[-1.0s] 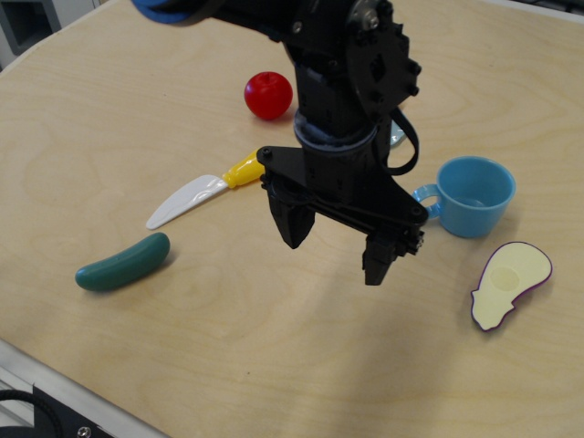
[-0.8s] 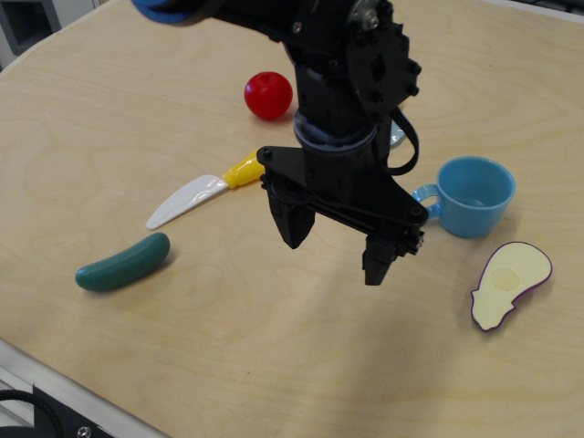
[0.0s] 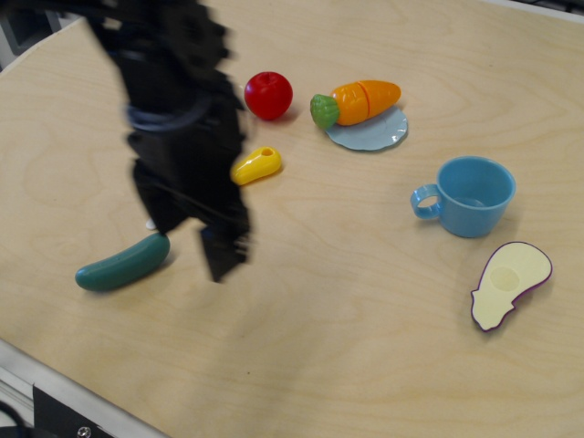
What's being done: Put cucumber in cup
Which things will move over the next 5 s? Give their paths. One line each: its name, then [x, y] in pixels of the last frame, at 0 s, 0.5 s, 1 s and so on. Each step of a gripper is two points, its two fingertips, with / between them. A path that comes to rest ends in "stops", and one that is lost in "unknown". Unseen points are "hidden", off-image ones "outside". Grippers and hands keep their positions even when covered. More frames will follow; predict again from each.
green toy cucumber: [124, 265] [124, 265] [124, 265] [125, 265] [128, 268] [184, 212] [300, 183] [416, 181] [464, 182] [471, 190] [470, 190]
black robot gripper: [164, 233]/[217, 280] [111, 236]/[150, 281] [92, 234]/[123, 281] [107, 254]/[135, 296] [116, 269]/[135, 291] [174, 212]/[199, 232] [287, 185]/[317, 202] [397, 182]/[432, 200] [446, 182]/[483, 198] [438, 175]/[491, 197] [424, 162]/[492, 191]

